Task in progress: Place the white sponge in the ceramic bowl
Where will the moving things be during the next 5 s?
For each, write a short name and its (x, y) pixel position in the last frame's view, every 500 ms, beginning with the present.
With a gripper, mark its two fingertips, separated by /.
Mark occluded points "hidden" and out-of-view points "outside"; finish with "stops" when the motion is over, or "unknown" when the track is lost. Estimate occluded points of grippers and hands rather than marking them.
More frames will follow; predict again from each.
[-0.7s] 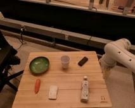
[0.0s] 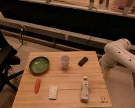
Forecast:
robot's right gripper: (105, 78)/(101, 63) (105, 78)/(101, 63) (105, 78)/(101, 63) (105, 78)/(101, 63) (102, 78)/(98, 63) (100, 78)/(97, 63) (96, 78)/(93, 63) (93, 78)/(88, 63) (90, 78)/(85, 64) (87, 79)/(80, 65) (84, 80)/(74, 66)

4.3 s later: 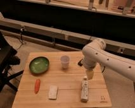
robot's right gripper: (88, 79)/(81, 64) (85, 79)/(76, 66) (82, 80)/(71, 68) (79, 81)/(67, 70) (77, 82)/(64, 73) (75, 84)/(62, 75) (73, 85)/(60, 77) (72, 87)/(58, 79) (70, 89)/(57, 81) (69, 90)/(56, 83) (68, 91)/(55, 84)

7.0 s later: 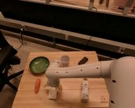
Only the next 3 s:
white sponge: (53, 92) (54, 92) (54, 93) (55, 93) (56, 93) (56, 93) (57, 93)
robot's right gripper: (59, 92)/(45, 87) (58, 93)/(44, 89) (60, 94)/(47, 90) (57, 95)/(51, 92) (57, 94)/(52, 93) (58, 95)/(51, 92) (57, 92)/(55, 91)

